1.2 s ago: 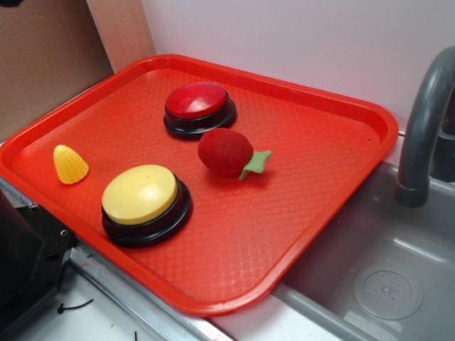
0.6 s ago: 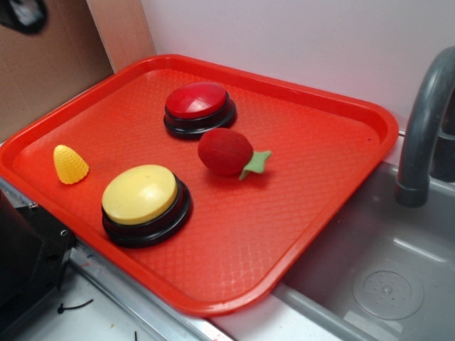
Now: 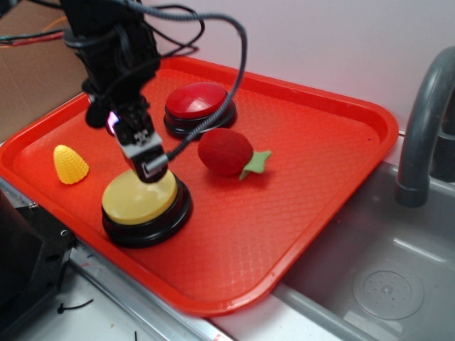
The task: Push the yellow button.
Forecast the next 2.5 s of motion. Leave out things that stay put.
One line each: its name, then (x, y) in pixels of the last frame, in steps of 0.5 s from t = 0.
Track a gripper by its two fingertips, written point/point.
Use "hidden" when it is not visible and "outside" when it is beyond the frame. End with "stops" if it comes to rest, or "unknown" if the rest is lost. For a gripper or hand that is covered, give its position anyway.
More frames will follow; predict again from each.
robot's right gripper: (131, 138)/(154, 173) (130, 177)/(146, 214) (114, 190)/(128, 226) (116, 196)/(135, 225) (109, 138)/(132, 172) (101, 98)/(127, 133)

